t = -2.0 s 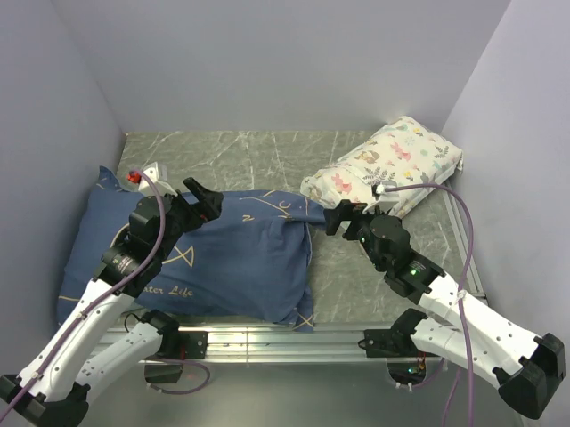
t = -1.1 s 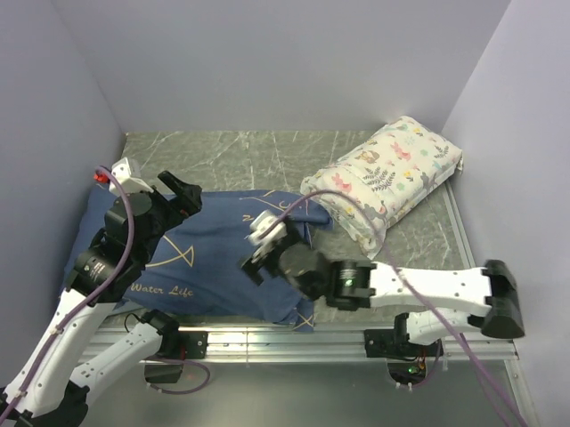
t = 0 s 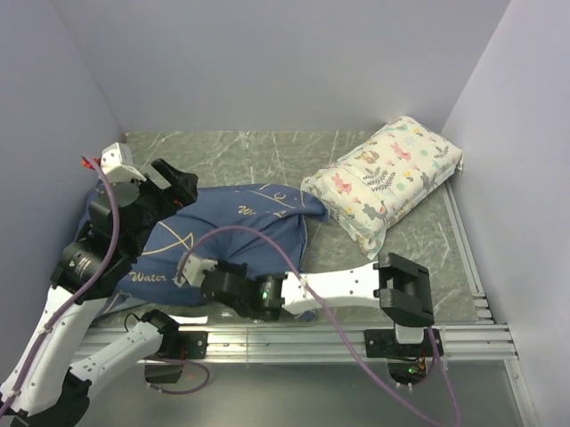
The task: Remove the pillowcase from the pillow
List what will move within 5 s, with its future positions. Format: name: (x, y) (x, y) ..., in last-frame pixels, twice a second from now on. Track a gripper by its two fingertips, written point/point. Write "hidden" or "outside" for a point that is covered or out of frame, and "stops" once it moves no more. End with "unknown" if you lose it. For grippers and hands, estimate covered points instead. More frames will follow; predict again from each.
blue pillowcase: (196, 247) (196, 230) (187, 198) (200, 191) (215, 184) (226, 186) stops
robot's left gripper: (164, 190)/(195, 175) (149, 174)/(181, 160) (162, 186)/(193, 172) (177, 212)/(206, 195) (195, 207)/(214, 197) (210, 199)/(236, 189) (243, 211)/(271, 212) (268, 196)/(299, 201) (274, 187)/(295, 189) (277, 177)/(277, 177) (244, 161)/(244, 161)
robot's right gripper: (222, 261)/(222, 261) (225, 211)/(225, 211) (222, 162)/(222, 162) (237, 160)/(237, 160) (260, 160)/(260, 160) (272, 160)/(285, 163) (290, 130)/(311, 133) (325, 194)/(344, 197) (319, 200)/(337, 203) (301, 207)/(319, 209) (282, 194)/(301, 194)

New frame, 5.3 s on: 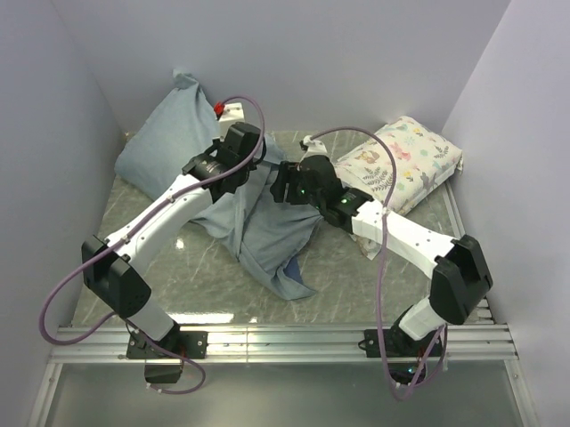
robot's left gripper: (239, 158)/(239, 158) (228, 156)/(228, 156) (230, 161)/(230, 161) (222, 161)/(234, 158) (216, 156)/(241, 150) (224, 165)/(244, 162) (238, 168)/(261, 167) (264, 185)/(282, 186) (268, 206)/(293, 207) (276, 205)/(297, 207) (275, 195)/(275, 195)
robot's right gripper: (271, 189)/(292, 189) (290, 196)/(290, 196) (316, 218)/(316, 218) (310, 216)/(326, 217) (285, 191)/(308, 191) (295, 204)/(296, 204) (298, 210)/(298, 210) (296, 211)/(296, 211) (302, 216)/(302, 216) (313, 219)/(313, 219) (320, 215)/(320, 215)

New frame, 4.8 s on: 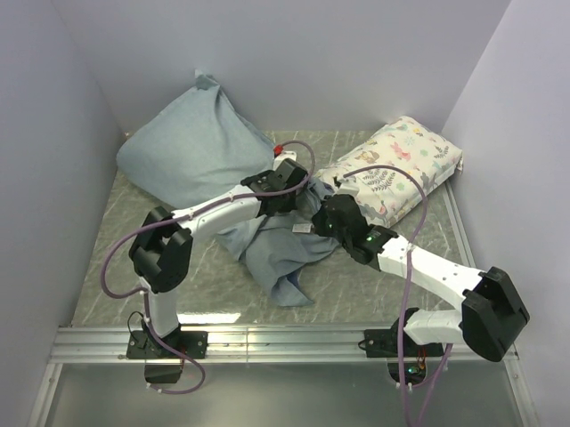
blue pillowcase: (232, 188) (221, 187) (214, 187) (205, 184) (204, 189) (214, 202) (216, 204) (213, 204) (215, 200) (212, 186) (213, 182)
white pillow: (224, 180) (218, 183) (213, 184) (204, 183) (203, 188) (210, 197) (211, 198) (212, 195) (216, 185) (224, 172) (226, 168)
robot's left gripper: (286, 204)/(286, 204) (253, 179)/(253, 179) (240, 183)/(240, 183) (228, 196)/(228, 196) (232, 204)/(232, 204) (236, 208)/(236, 208) (236, 208)/(236, 208) (234, 202)/(234, 202) (236, 173)/(236, 173) (264, 152)/(264, 152) (271, 146)/(271, 146)
robot's right gripper: (314, 218)/(314, 218) (316, 210)/(316, 210) (308, 205)/(308, 205) (291, 191)/(293, 192) (297, 189)/(311, 190) (292, 185)/(308, 182) (294, 200)/(297, 199) (279, 187)/(279, 187) (300, 172)/(314, 175) (265, 210)/(285, 206) (282, 210)/(282, 210)

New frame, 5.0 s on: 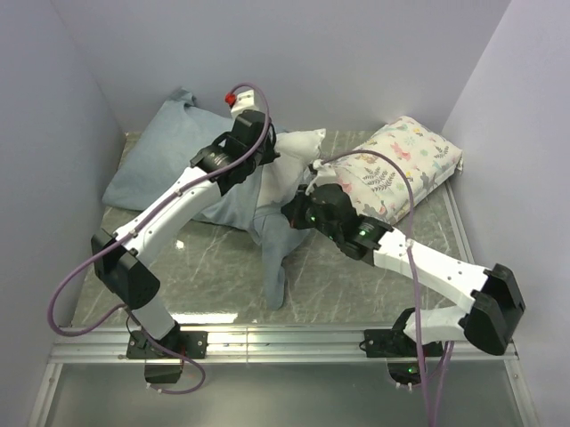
blue pillowcase: (213, 182) (216, 187) (208, 184) (208, 185) (217, 192) (224, 193) (224, 193) (223, 193) (221, 192) (218, 192) (222, 198)
white pillow: (226, 168) (229, 165) (226, 169) (231, 175) (237, 176) (246, 178) (249, 180) (249, 182) (248, 182) (247, 183) (252, 184)
robot's left gripper: (271, 146)/(271, 146) (264, 123)/(264, 123) (261, 136)/(261, 136) (260, 149)/(260, 149) (265, 141)/(265, 141) (277, 144)/(277, 144) (282, 149)/(282, 149) (284, 150)/(284, 150) (287, 157)/(287, 157) (286, 164)/(286, 164) (260, 139)/(285, 135)
robot's right gripper: (283, 210)/(283, 210) (303, 244)/(303, 244) (280, 241)/(280, 241) (255, 220)/(258, 221) (278, 214)/(289, 217) (307, 213)/(322, 216) (295, 214)/(315, 217) (295, 213)/(315, 216) (284, 208)/(306, 212) (285, 213)/(289, 213) (293, 205)/(293, 205)

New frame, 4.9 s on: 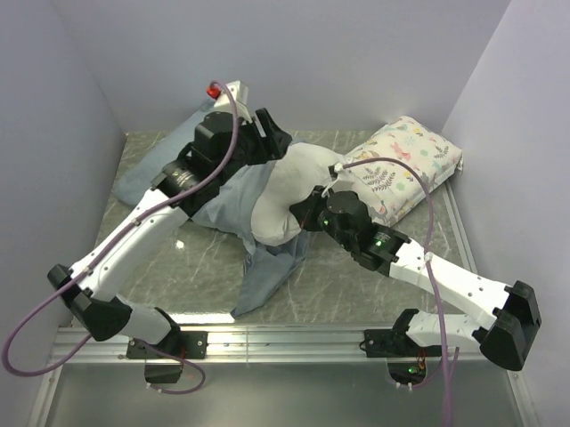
blue pillowcase: (221, 197) (227, 200) (228, 200) (217, 203) (205, 203) (204, 202) (198, 203) (194, 199) (214, 214) (215, 214) (220, 207)
white pillow: (251, 184) (260, 180) (266, 172) (271, 194) (269, 212) (264, 214) (262, 214) (258, 214) (284, 216) (296, 220) (300, 226)
robot's left gripper: (267, 141)/(290, 138) (230, 164)/(253, 160) (202, 154)/(202, 154) (180, 170)/(180, 170) (174, 177)/(189, 165) (186, 145)/(208, 137) (228, 131)/(250, 131) (253, 160)/(254, 160) (213, 150)/(213, 150) (194, 145)/(195, 144) (189, 146)/(216, 137)
robot's right gripper: (293, 207)/(293, 207) (296, 193)/(296, 193) (300, 177)/(301, 177) (319, 197)/(320, 197) (330, 243)/(347, 242) (318, 202)/(349, 199) (269, 192)/(295, 185) (283, 192)/(283, 192) (296, 180)/(296, 180) (320, 195)/(320, 195) (325, 199)/(325, 199)

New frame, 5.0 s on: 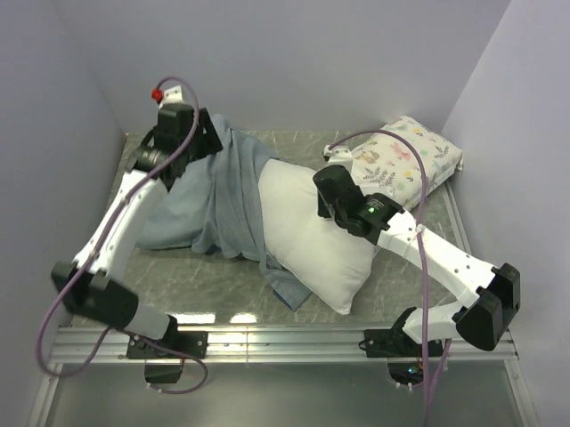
blue pillowcase: (220, 206) (222, 206) (224, 206) (232, 203) (215, 225) (215, 223) (218, 227) (220, 226) (227, 226) (233, 226) (214, 219)
white pillow: (300, 227) (300, 228) (303, 229) (305, 226) (301, 242) (305, 247) (300, 250) (302, 246) (305, 242) (309, 239) (304, 237)
robot's left gripper: (191, 150)/(217, 140) (207, 226)/(229, 217) (223, 222)/(223, 222) (195, 199)/(195, 199) (153, 193)/(153, 193) (157, 186)/(157, 186) (161, 191)/(181, 169) (183, 232)/(199, 219) (193, 241)/(209, 230) (207, 240)/(209, 239) (175, 173)/(175, 173)
robot's right gripper: (324, 199)/(326, 199) (298, 198)/(326, 190) (269, 239)/(292, 221) (284, 205)/(284, 205) (294, 196)/(294, 196) (300, 201)/(300, 201) (300, 215)/(300, 215) (305, 210)/(305, 210) (307, 206)/(307, 206) (313, 198)/(313, 198) (303, 190)/(303, 190)

